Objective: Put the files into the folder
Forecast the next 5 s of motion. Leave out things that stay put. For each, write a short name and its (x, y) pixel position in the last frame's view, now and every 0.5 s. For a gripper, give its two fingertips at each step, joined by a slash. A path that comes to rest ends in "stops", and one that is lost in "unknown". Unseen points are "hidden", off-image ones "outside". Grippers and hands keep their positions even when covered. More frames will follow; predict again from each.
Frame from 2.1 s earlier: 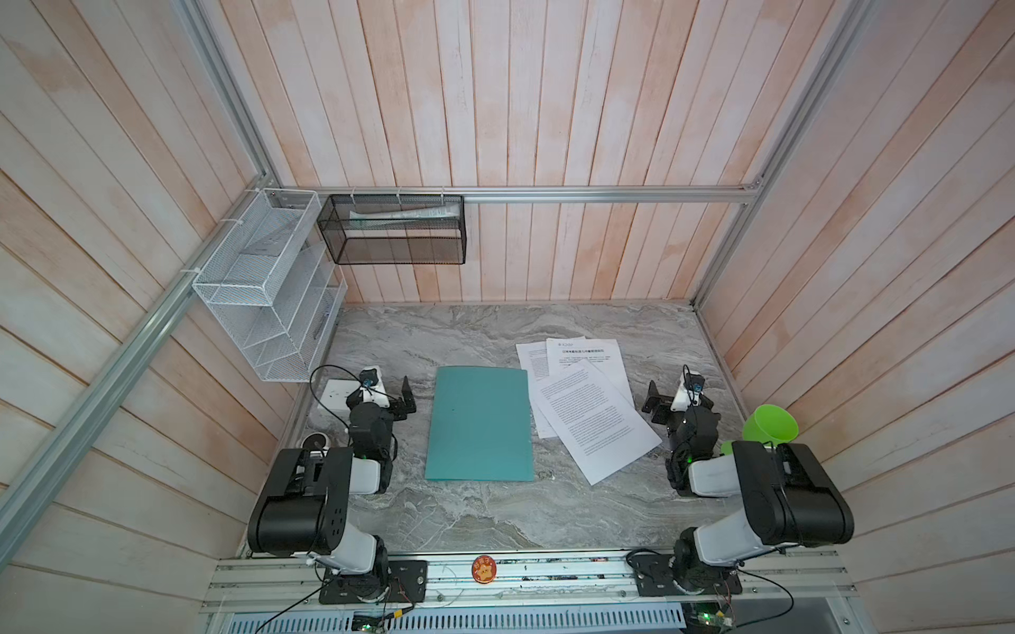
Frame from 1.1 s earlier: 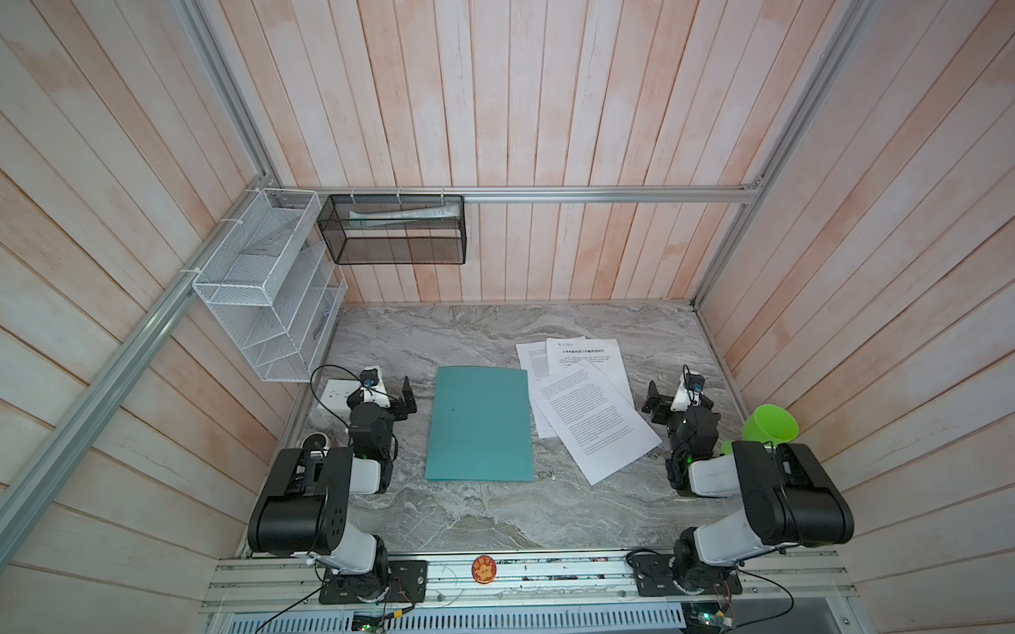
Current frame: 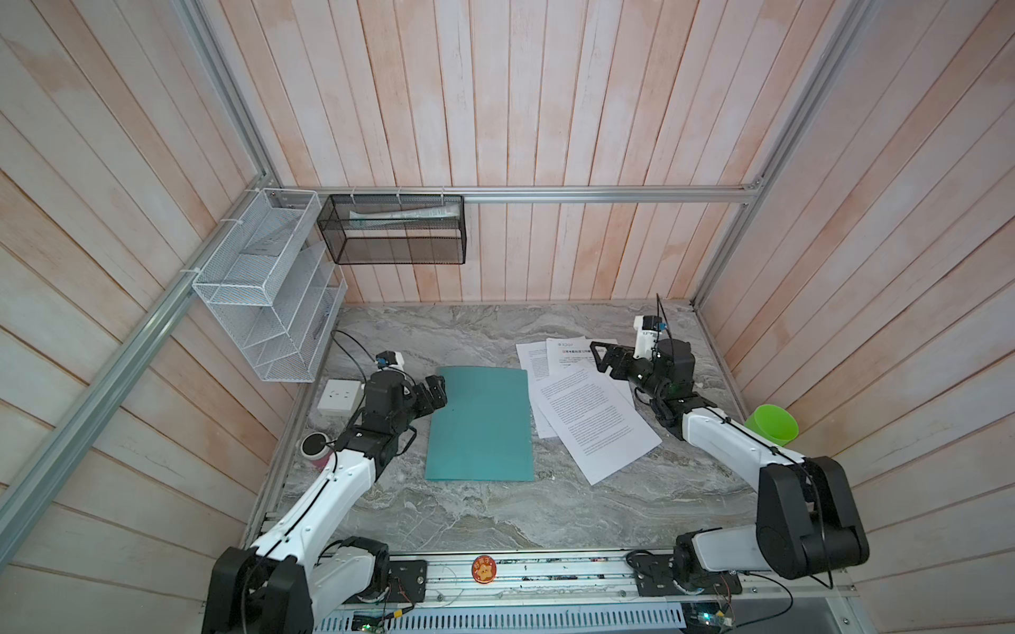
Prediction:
robot's left gripper: (408, 392)/(443, 379) (431, 462)/(450, 439) (441, 486)/(456, 461) (446, 482)/(459, 459) (449, 477)/(460, 455) (449, 470)/(458, 449) (450, 468)/(459, 449) (450, 467)/(458, 452) (457, 456)/(458, 455) (452, 442)/(452, 442) (450, 445)/(450, 444)
robot's right gripper: (594, 343)/(620, 347) (553, 364)/(565, 370) (543, 367)/(552, 373) (529, 333)/(538, 337) (498, 343)/(508, 344) (489, 362)/(499, 363) (487, 365)/(496, 365) (483, 373)/(490, 373) (481, 380)/(487, 380) (495, 388)/(503, 389) (511, 405)/(520, 409)

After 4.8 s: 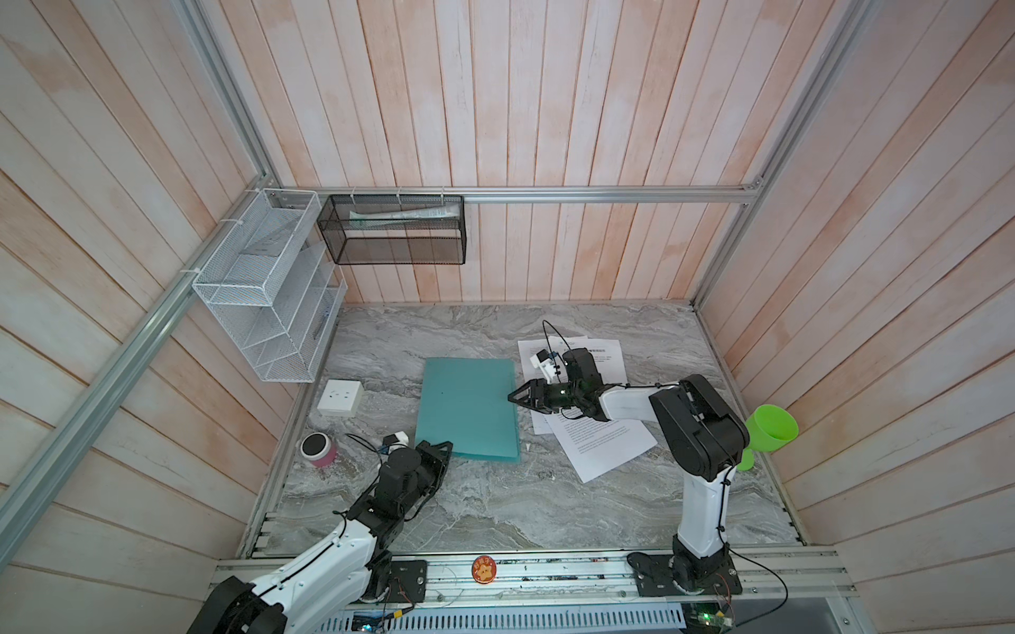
teal folder: (468, 409) (468, 409) (468, 409) (469, 407) (470, 404) (471, 401) (474, 399) (477, 397) (482, 395) (493, 395) (493, 396)
robot's left gripper: (450, 444)/(450, 444) (450, 443)/(450, 443) (450, 442)/(450, 442) (452, 446)/(452, 446) (431, 456)/(459, 430) (450, 434)/(492, 424) (468, 414)/(509, 416) (479, 418)/(494, 420) (488, 415)/(488, 415) (488, 415)/(489, 415) (479, 410)/(480, 410)
robot's right gripper: (509, 397)/(517, 401) (511, 405)/(517, 409) (508, 409)/(513, 413) (502, 416)/(502, 416) (500, 409)/(500, 409) (490, 396)/(490, 396) (488, 394)/(488, 394) (485, 394)/(485, 394) (485, 387)/(485, 388) (519, 344)/(521, 350) (509, 367)/(512, 372)

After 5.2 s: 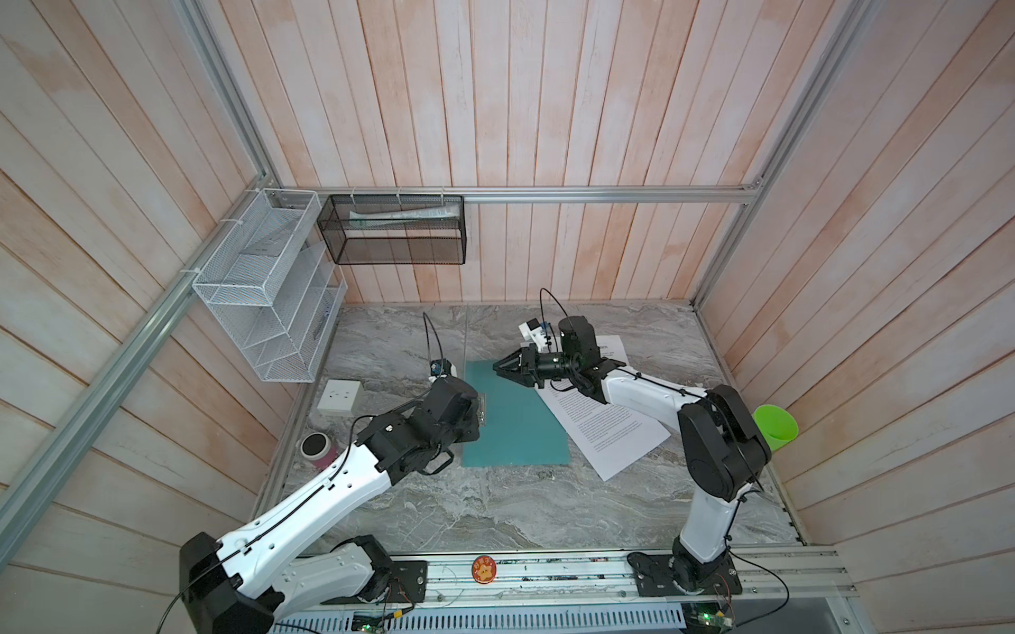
teal folder: (493, 396) (479, 404) (468, 412) stops
white sheet with dense text: (601, 417) (601, 417) (601, 417) (601, 417) (601, 417) (601, 420) (601, 423) (601, 423) (596, 426) (590, 428) (579, 428)
robot's left gripper: (458, 414)/(473, 412) (383, 426)/(413, 410) (381, 398)/(414, 383) (467, 381)/(493, 375) (493, 380)/(516, 378) (498, 384)/(520, 382) (510, 394)/(533, 393) (532, 403)/(553, 402) (542, 416)/(562, 414) stops
robot's right gripper: (494, 366)/(497, 371) (447, 362)/(452, 365) (467, 367)/(477, 366) (604, 342)/(620, 343) (632, 399)/(645, 404) (630, 420)/(642, 426) (649, 402)/(665, 407) (628, 388)/(638, 392) (622, 395)/(631, 398) (613, 403)/(619, 407) (602, 408)/(606, 412)

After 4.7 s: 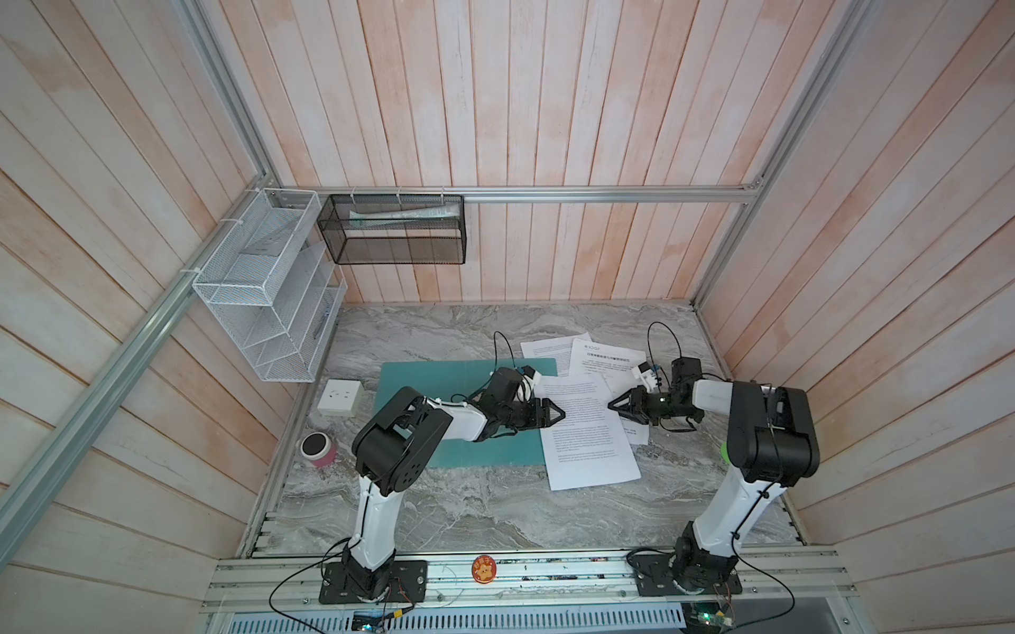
white sheet with dense text: (585, 430) (573, 427) (544, 414) (500, 378) (485, 385) (480, 387) (484, 388) (487, 388) (488, 388) (483, 387) (475, 386)
robot's left gripper: (547, 418)/(564, 415) (544, 415)/(561, 411) (527, 395)/(544, 390) (469, 358)/(495, 348) (402, 373)/(430, 354) (390, 409)/(419, 387) (372, 439)/(402, 414) (362, 447)/(393, 422) (366, 441)/(396, 416) (378, 435)/(405, 412) (381, 434)/(407, 411)
robot's right gripper: (609, 406)/(614, 410) (597, 411)/(597, 412) (564, 403)/(564, 403) (521, 367)/(521, 367) (500, 367)/(500, 367) (499, 372)/(499, 372) (504, 370)/(504, 370) (505, 373)/(505, 373) (506, 372)/(506, 372) (504, 363)/(505, 363) (491, 370)/(491, 370)

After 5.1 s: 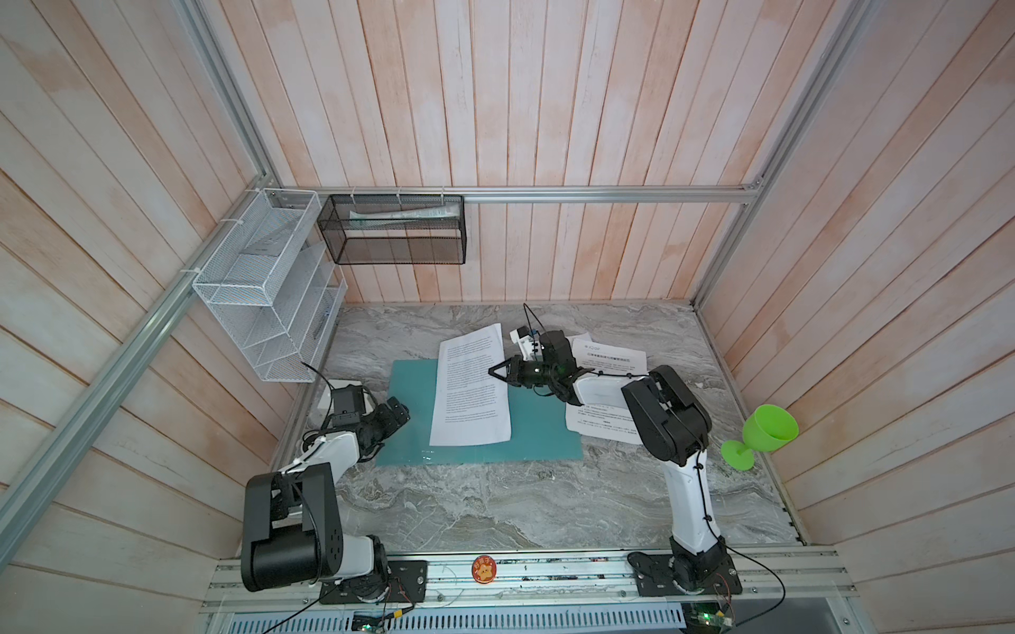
white sheet with dense text: (473, 387) (468, 385) (468, 384) (462, 388) (457, 392) (447, 393) (454, 393) (456, 393) (464, 391) (461, 395) (458, 398)
robot's right gripper: (489, 371)/(489, 371) (485, 367)/(485, 367) (485, 366)/(486, 366) (481, 368)/(481, 368) (476, 371)/(476, 371) (466, 376)/(466, 377) (482, 375)/(482, 375) (477, 377)/(477, 377) (493, 370)/(493, 370) (480, 380)/(480, 380) (479, 377)/(479, 377)

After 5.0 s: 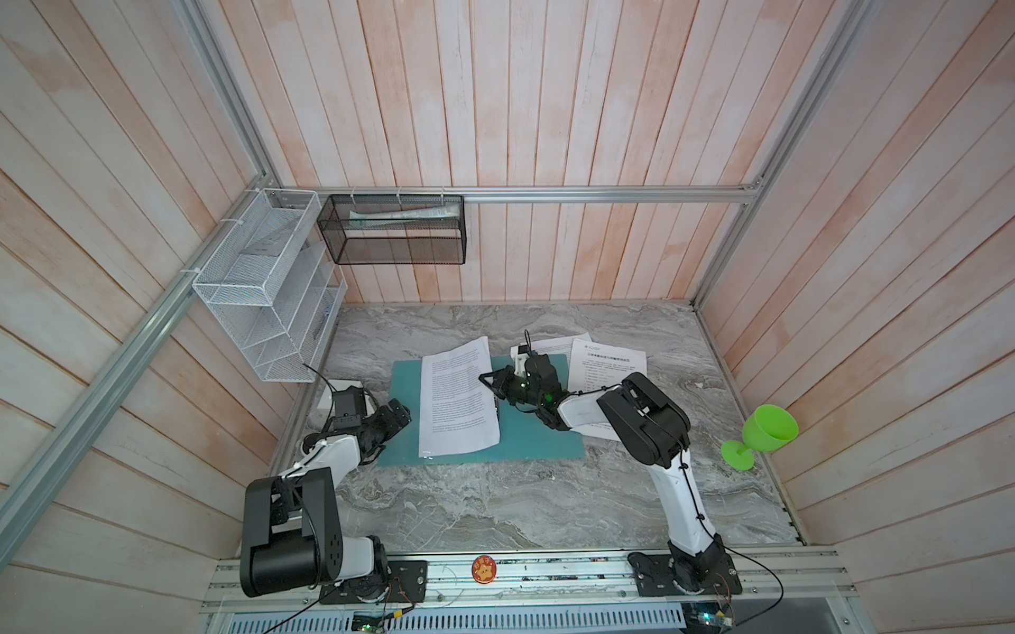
robot's right gripper: (479, 377)/(479, 377) (477, 386)/(479, 388) (483, 401)/(489, 408) (495, 431)/(495, 431) (495, 439)/(495, 439) (487, 441)/(487, 441) (477, 440)/(478, 440) (471, 434)/(471, 434) (473, 423)/(473, 423) (471, 432)/(471, 432) (463, 430)/(463, 430)

